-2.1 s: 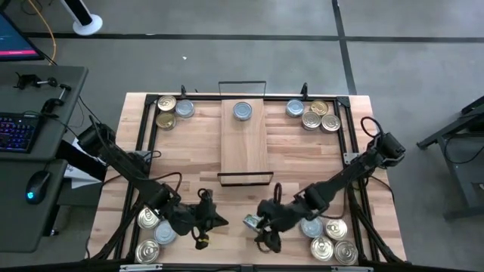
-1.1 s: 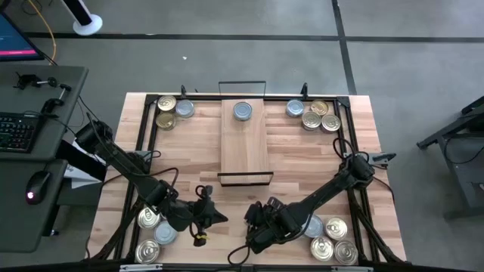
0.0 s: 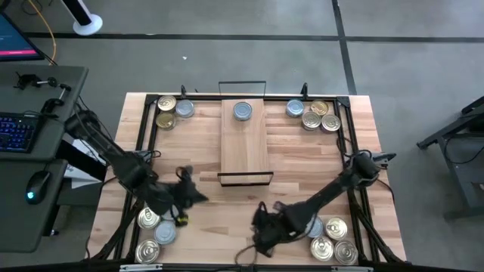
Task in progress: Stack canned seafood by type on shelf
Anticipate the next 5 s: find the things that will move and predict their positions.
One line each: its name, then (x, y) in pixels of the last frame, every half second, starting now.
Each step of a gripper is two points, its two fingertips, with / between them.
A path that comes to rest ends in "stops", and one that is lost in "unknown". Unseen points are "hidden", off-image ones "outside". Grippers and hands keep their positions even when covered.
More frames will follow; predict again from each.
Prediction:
teal-labelled can with bluish lid: hidden hidden (278, 138) (250, 102) (247, 104) (244, 106) stops
robot's left gripper: (208, 197)/(208, 197) (211, 172)/(211, 172) (218, 116)/(218, 116) (220, 99)/(220, 99) (221, 110)/(221, 110) (218, 110)/(218, 110) stops
robot's right gripper: (266, 234)/(269, 228) (299, 208)/(303, 204) (277, 141)/(281, 140) (249, 105)/(252, 105) (244, 105)/(247, 107) (241, 108)/(246, 112) (243, 112)/(248, 116) (240, 113)/(244, 116) (239, 112)/(245, 114) (242, 114)/(251, 117) (241, 117)/(250, 119)

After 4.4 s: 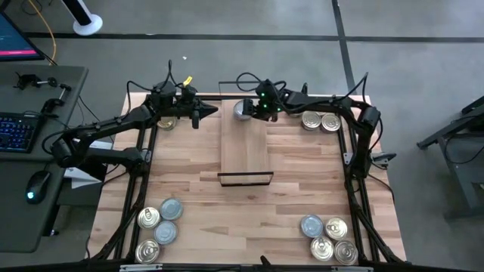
silver pull-tab can: (311, 121) (311, 121) hidden hidden (311, 121) hidden hidden hidden (257, 216) stops
robot's left gripper: (218, 109)/(218, 109) (217, 109)/(217, 109) (216, 119)/(216, 119) (223, 124)/(223, 124) (230, 154)/(230, 154) (212, 176)/(212, 176) (191, 213)/(191, 213) (203, 228)/(203, 228) (235, 227)/(235, 227) (255, 217)/(255, 217) (251, 219)/(251, 219)
robot's right gripper: (242, 114)/(252, 117) (240, 115)/(249, 118) (275, 134)/(285, 131) (307, 130)/(307, 130) (309, 118)/(309, 118) (304, 143)/(304, 143) (295, 184)/(295, 184) (268, 212)/(268, 212) (269, 221)/(269, 221) (274, 218)/(274, 218) (270, 214)/(270, 214)

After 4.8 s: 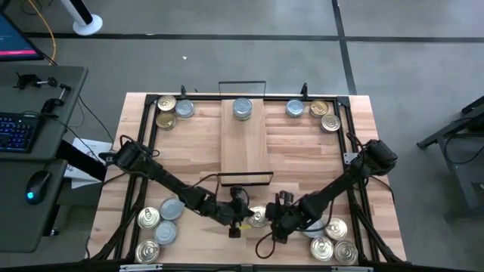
silver pull-tab can: (258, 216) (255, 216) (253, 215) (251, 204) (250, 194) hidden hidden hidden hidden (288, 146) (269, 134)
robot's left gripper: (253, 214)/(253, 214) (248, 221)/(248, 221) (243, 222)/(243, 222) (233, 214)/(233, 214) (228, 203)/(228, 203) (223, 217)/(223, 217) (220, 222)/(220, 222) (221, 224)/(221, 224) (205, 210)/(205, 210) (206, 189)/(206, 189) (213, 131)/(213, 131)
robot's right gripper: (271, 217)/(271, 217) (265, 215)/(265, 215) (254, 222)/(254, 222) (252, 223)/(252, 223) (254, 209)/(254, 209) (245, 200)/(255, 198) (242, 197)/(258, 196) (247, 194)/(258, 193) (283, 223)/(291, 218) (303, 174)/(311, 174) (269, 127)/(273, 129)

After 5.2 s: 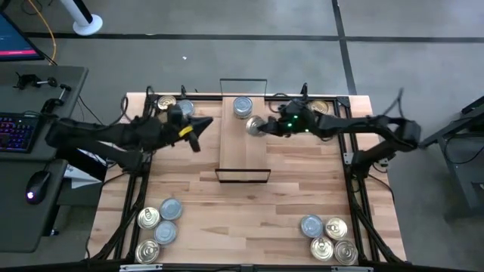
silver pull-tab can: (256, 126) (240, 122) stops
robot's left gripper: (213, 118)/(213, 118) (210, 116)/(210, 116) (207, 116)/(207, 116) (190, 111)/(190, 111) (178, 113)/(178, 113) (171, 113)/(171, 113) (181, 126)/(181, 126) (179, 132)/(179, 132) (174, 122)/(174, 122) (172, 120)/(172, 120) (176, 118)/(176, 118)
robot's right gripper: (258, 129)/(262, 130) (240, 124)/(244, 127) (240, 123)/(248, 128) (250, 113)/(259, 117) (263, 108)/(271, 111) (263, 110)/(272, 112) (263, 111)/(272, 112) (263, 110)/(272, 112) (262, 112)/(271, 114) (270, 146)/(277, 144) (287, 175)/(294, 169)

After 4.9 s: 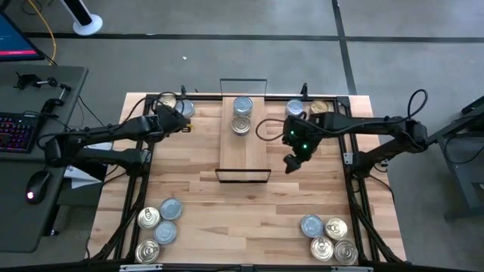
teal-labelled can with bluish lid: (185, 109) hidden hidden hidden hidden hidden hidden (199, 183) (202, 189) stops
robot's left gripper: (175, 119)/(175, 119) (176, 117)/(176, 117) (167, 110)/(167, 110) (184, 111)/(184, 111) (185, 111)/(185, 111) (186, 134)/(186, 134) (194, 161)/(194, 161) (196, 186)/(196, 186) (199, 195)/(199, 195) stops
robot's right gripper: (287, 173)/(294, 167) (285, 175)/(292, 168) (274, 167)/(283, 162) (274, 167)/(282, 162) (274, 166)/(282, 161) (274, 166)/(282, 160) (265, 143)/(272, 138) (256, 140)/(256, 140) (244, 138)/(244, 138) (243, 138)/(243, 138) (237, 137)/(237, 137)

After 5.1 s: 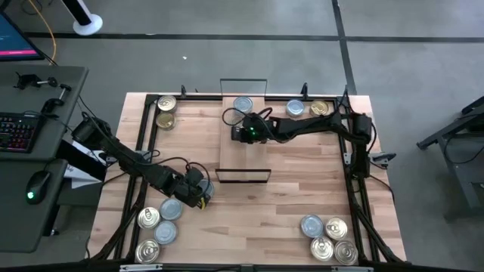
robot's left gripper: (202, 193)/(202, 193) (202, 192)/(202, 192) (203, 192)/(203, 192) (203, 192)/(203, 192) (199, 194)/(199, 194) (199, 190)/(199, 190) (199, 190)/(199, 190) (199, 189)/(199, 189) (199, 189)/(199, 189) (199, 189)/(199, 189) (193, 185)/(193, 185)
robot's right gripper: (236, 137)/(236, 137) (241, 137)/(241, 137) (242, 133)/(242, 133) (244, 128)/(244, 128) (250, 141)/(250, 141) (247, 102)/(247, 102) (244, 99)/(244, 99) (245, 100)/(245, 100) (244, 106)/(244, 106) (245, 106)/(245, 106) (249, 98)/(249, 98)

